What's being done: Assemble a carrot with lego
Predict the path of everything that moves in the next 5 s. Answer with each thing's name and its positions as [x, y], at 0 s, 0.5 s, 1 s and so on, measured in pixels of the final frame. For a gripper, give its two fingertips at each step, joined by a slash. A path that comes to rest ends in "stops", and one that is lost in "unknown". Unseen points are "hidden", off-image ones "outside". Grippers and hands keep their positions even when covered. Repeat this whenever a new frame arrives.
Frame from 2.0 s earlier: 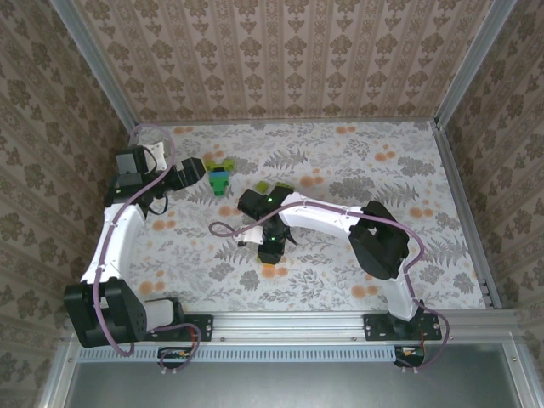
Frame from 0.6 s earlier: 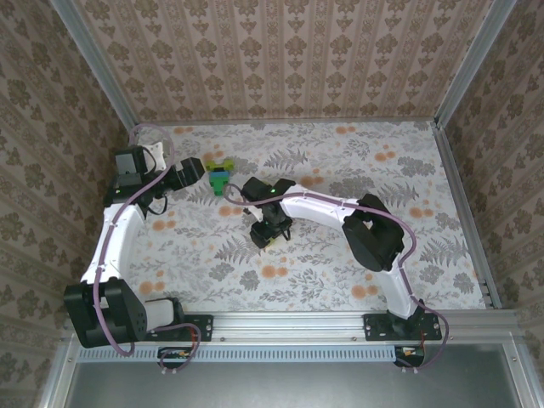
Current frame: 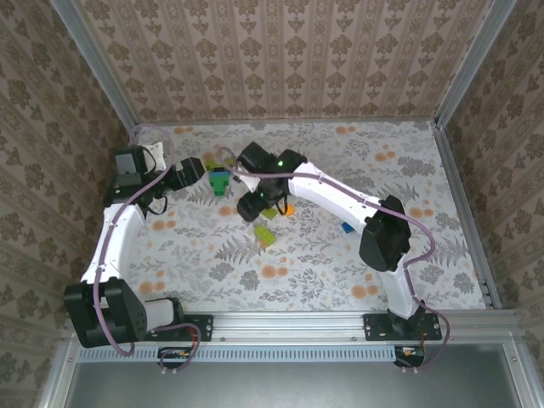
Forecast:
long lime lego brick: [267, 211] [267, 211] [267, 211] [268, 210] [269, 208] [271, 204] [269, 215] [266, 226] [265, 231] stops
robot's right gripper: [248, 214]/[265, 201] [263, 204]/[278, 193] [262, 211]/[276, 201] [265, 212]/[274, 206] [267, 211]/[273, 206] [269, 209]/[276, 203] [266, 231]/[273, 226] [264, 233]/[271, 228] [264, 234]/[271, 229] stops

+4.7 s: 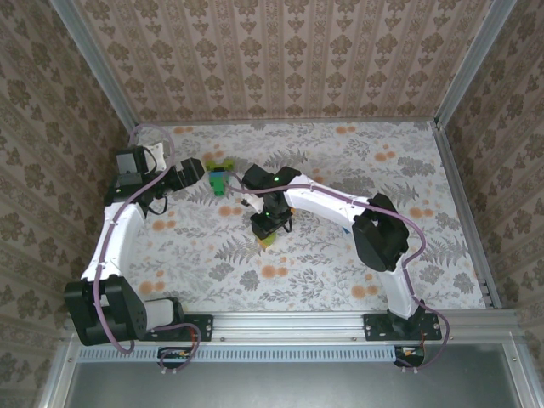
long lime lego brick: [264, 233] [264, 233] [264, 233] [264, 234] [263, 236] [265, 240] stops
robot's right gripper: [262, 236]/[269, 230] [261, 236]/[268, 231] [262, 236]/[268, 231] [263, 238]/[269, 233] [261, 239]/[266, 233] [263, 243]/[268, 237] [264, 249]/[270, 242] [259, 251]/[272, 238] [266, 223]/[283, 210] [280, 208]/[297, 198] [278, 208]/[294, 199]

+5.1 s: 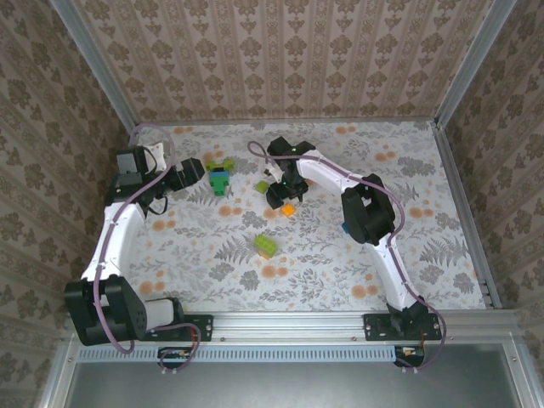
small orange lego brick: [287, 210] [289, 209] [292, 212] hidden hidden hidden hidden [265, 241] [265, 241] hidden hidden
robot's right gripper: [276, 206]/[291, 197] [282, 211]/[295, 205] [288, 213]/[296, 209] [271, 229]/[278, 222] [267, 243]/[273, 235] [263, 243]/[270, 236] [262, 243]/[268, 236] stops

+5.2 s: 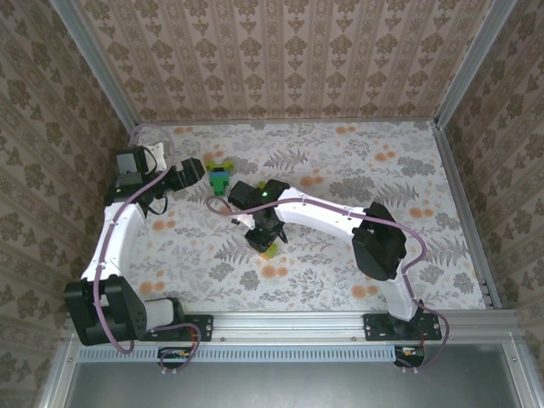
small orange lego brick: hidden [267, 239] [267, 241] [264, 245] [259, 246] stops
robot's right gripper: [263, 247]/[268, 239] [263, 241]/[268, 234] [263, 244]/[268, 237] [258, 247]/[271, 232] [252, 242]/[268, 224] [250, 193]/[268, 177] [274, 193]/[289, 179] [280, 196]/[293, 182] [283, 194]/[291, 185] [284, 192]/[290, 187] [282, 211]/[289, 206]

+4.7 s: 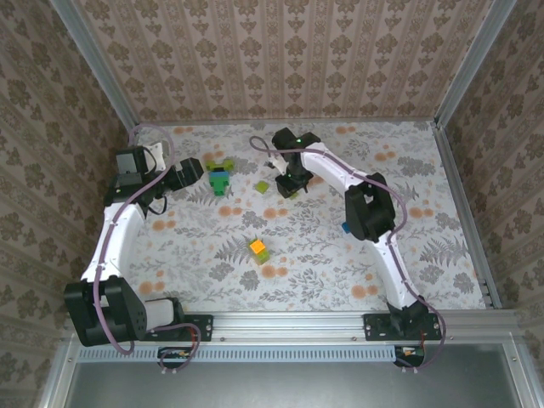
robot's right gripper: [286, 195]/[292, 190] [274, 231]/[281, 226] [262, 241]/[269, 236] [257, 245]/[265, 240] [254, 248]/[262, 243] [256, 250]/[263, 244] [255, 250]/[262, 244] [255, 251]/[262, 245] [255, 252]/[262, 246] [263, 256]/[266, 246] [272, 261]/[273, 250]

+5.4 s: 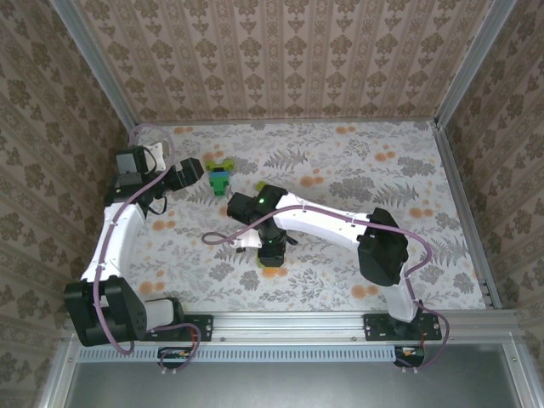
robot's left gripper: [176, 177]/[199, 168] [176, 177]/[199, 168] [176, 175]/[196, 163] [172, 175]/[192, 163] [171, 176]/[192, 164] [171, 176]/[193, 165] [173, 177]/[194, 165] [173, 166]/[196, 160] [231, 201]/[250, 216] [253, 226]/[263, 255] [268, 240]/[277, 269]
robot's right gripper: [274, 262]/[275, 248] [269, 261]/[270, 239] [270, 205]/[282, 181] [258, 185]/[271, 171] [256, 191]/[268, 180] [257, 193]/[268, 183] [259, 191]/[267, 185] [267, 189]/[273, 185] [294, 187]/[303, 183] [312, 211]/[321, 208] [315, 216]/[324, 212]

